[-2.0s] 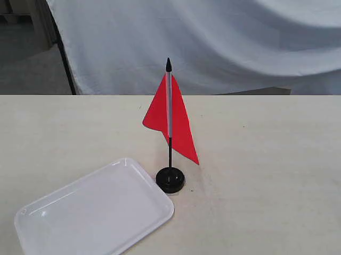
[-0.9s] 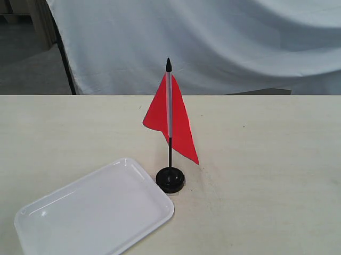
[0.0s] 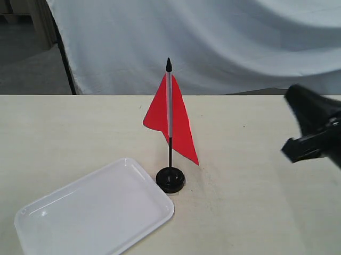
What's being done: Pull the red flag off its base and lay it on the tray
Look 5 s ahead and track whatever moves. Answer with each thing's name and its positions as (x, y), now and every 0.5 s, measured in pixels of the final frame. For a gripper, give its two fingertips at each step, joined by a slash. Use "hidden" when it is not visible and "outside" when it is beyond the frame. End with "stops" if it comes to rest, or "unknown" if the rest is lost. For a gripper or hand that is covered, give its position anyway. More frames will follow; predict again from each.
red flag on a pole: (170, 118) (170, 118) (170, 118) (170, 118) (162, 120) (134, 138) (103, 159) (88, 192) (90, 185) (91, 180) (92, 182)
robot's right gripper: (289, 89)/(289, 89) (232, 146)/(232, 146) (215, 156)/(246, 138) (170, 159)/(200, 128) (150, 151)/(172, 130) (159, 122)/(161, 120) (144, 146)/(143, 143) (118, 169)/(117, 167) (123, 183)/(114, 165) (123, 188)/(114, 156) (144, 138)/(144, 134)

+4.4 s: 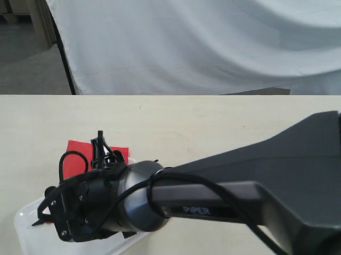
robot's right gripper: (123, 193)/(113, 162) (129, 155)/(130, 137) (207, 113)/(207, 113) (304, 99)/(305, 99) outside outside outside outside outside outside outside

